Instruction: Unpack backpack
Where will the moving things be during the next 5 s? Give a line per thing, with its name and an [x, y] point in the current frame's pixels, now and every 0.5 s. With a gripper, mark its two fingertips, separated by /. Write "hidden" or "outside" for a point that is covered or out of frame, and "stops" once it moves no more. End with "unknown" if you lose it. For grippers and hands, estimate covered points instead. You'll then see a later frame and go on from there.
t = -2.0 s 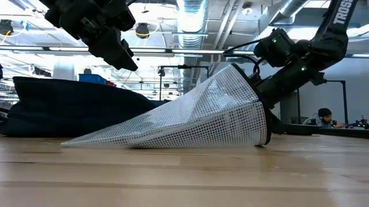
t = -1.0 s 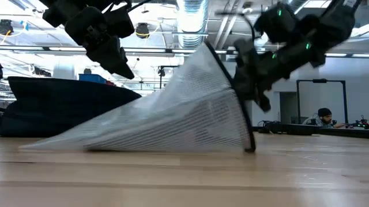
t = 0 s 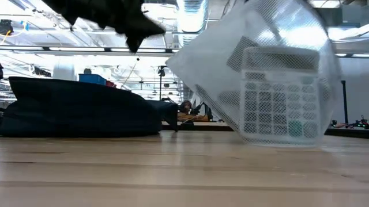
translucent mesh zipper pouch: [263, 68] [238, 66] [215, 64] [202, 64] [200, 64] [202, 65] [189, 71] [182, 60] [122, 57] [110, 58] [114, 59]
white calculator: [280, 96] [264, 93] [250, 91] [241, 92] [239, 92] [243, 92] [234, 94] [210, 87] [146, 82] [126, 79] [119, 75]
left gripper: [165, 32]/[161, 32] [178, 14]/[174, 15] [187, 0]/[183, 1] outside outside outside outside outside outside outside outside
right gripper: [270, 14]/[273, 16] [245, 13]/[249, 14] [224, 12]/[228, 13] [214, 13]/[218, 15] [212, 14]/[216, 15] [212, 13]/[216, 14] [199, 13]/[203, 14] outside outside outside outside

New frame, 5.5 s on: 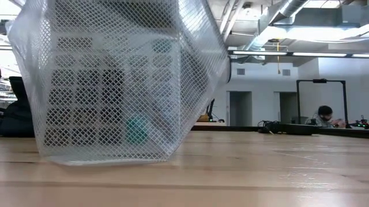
translucent mesh zipper pouch: [118, 60] [114, 59] [110, 57] [107, 56] [107, 56] [108, 58] [121, 59] [117, 51] [101, 39] [144, 48] [163, 53]
white calculator: [112, 72] [109, 71] [105, 70] [102, 69] [101, 69] [101, 70] [105, 74] [81, 71] [59, 64] [113, 73] [120, 70]

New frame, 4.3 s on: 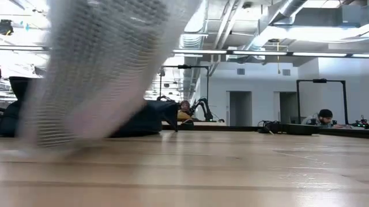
translucent mesh zipper pouch: [107, 40] [199, 60] [141, 54] [194, 88] [206, 104] [206, 122] [206, 125] [206, 125] [206, 125] [243, 120] [292, 129]
dark navy fabric bag: [81, 109] [81, 109] [81, 109] [81, 109] [81, 109] [81, 109] [80, 110] [80, 112] [79, 113] [76, 117] [78, 105]
white calculator: [86, 66] [153, 83] [99, 67] [150, 108] [162, 126] [166, 137] [167, 139] [167, 139] [167, 139] [205, 135] [260, 132]
left gripper: outside outside outside outside outside outside outside outside [77, 123]/[86, 114] [101, 145]/[101, 131] [215, 111]/[207, 104]
right gripper: outside outside outside outside [234, 20]/[239, 23] outside outside outside [352, 72]/[361, 72] outside outside

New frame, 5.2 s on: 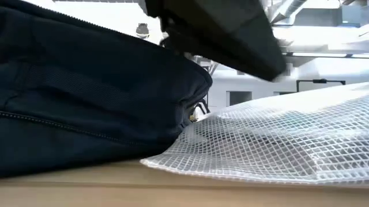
dark navy fabric bag: [81, 95] [80, 95] [78, 94] [97, 102] [111, 107] [112, 108] [112, 108] [112, 108] [112, 109] [109, 113] [107, 112]
left gripper: [278, 78]/[270, 78] [208, 81]/[201, 82] [138, 85]/[131, 85] [108, 97]/[103, 96] [118, 76]/[114, 75] [98, 48]/[94, 47] [63, 92]/[59, 90] [67, 88]/[63, 86] [110, 93]/[106, 91] [111, 124]/[106, 121] [100, 100]/[96, 98]
right gripper: outside outside outside [346, 14]/[352, 13] [340, 9]/[345, 8] [328, 4]/[332, 4] [320, 8]/[325, 7] [335, 14]/[340, 13] [345, 16]/[349, 16] [343, 16]/[348, 15] [346, 14]/[351, 14]

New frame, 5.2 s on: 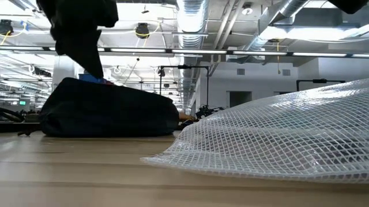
translucent mesh zipper pouch: [308, 133] [308, 133] [308, 133] [308, 129] [300, 128] [287, 131] [274, 133] [264, 136] [254, 139] [248, 140] [248, 140]
white calculator: [280, 131] [280, 131] [280, 131] [280, 128] [276, 129] [271, 133] [265, 137] [266, 138] [267, 140] stops
left gripper: [102, 79]/[99, 78] [149, 5]/[144, 5] [156, 14]/[152, 16] [142, 17]/[137, 20] [134, 33]/[129, 36] [140, 60]/[136, 62] [146, 87]/[142, 89] [139, 98]/[135, 98] [132, 110]/[128, 108] [132, 117]/[122, 115] [141, 120]/[118, 118]
right gripper: [348, 13]/[353, 13] outside outside [340, 106]/[352, 109] outside outside outside outside outside [334, 94]/[343, 97] [333, 74]/[340, 78]

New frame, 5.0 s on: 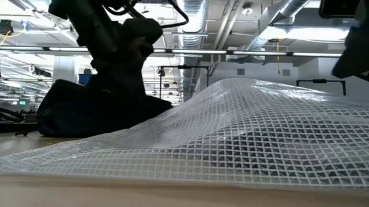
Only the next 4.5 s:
translucent mesh zipper pouch: [248, 140] [248, 140] [248, 140] [248, 140] [248, 140] [248, 140] [251, 141] [253, 140] [257, 135] [259, 124]
dark navy fabric bag: [104, 111] [103, 112] [103, 114] [104, 113] [104, 112] [104, 112] [109, 114] [113, 114] [114, 112] [114, 111]
white calculator: [268, 141] [268, 141] [268, 141] [268, 141] [268, 141] [268, 141] [270, 141] [272, 141] [277, 138] [283, 133]
left gripper: [141, 120]/[118, 118] [148, 119]/[116, 120] [162, 114]/[124, 121] [168, 112]/[132, 120] [162, 117]/[133, 125] [159, 118]/[133, 127] [170, 119]/[142, 129] [168, 121]/[157, 127] [180, 113]/[174, 117] [195, 97]/[189, 101]
right gripper: [333, 74]/[340, 78] [344, 68]/[352, 73] [336, 69]/[345, 73] [336, 66]/[344, 73] [347, 60]/[357, 70] [347, 60]/[357, 70] [345, 61]/[354, 70] [345, 64]/[353, 71] [345, 65]/[353, 71] [336, 42]/[345, 47]

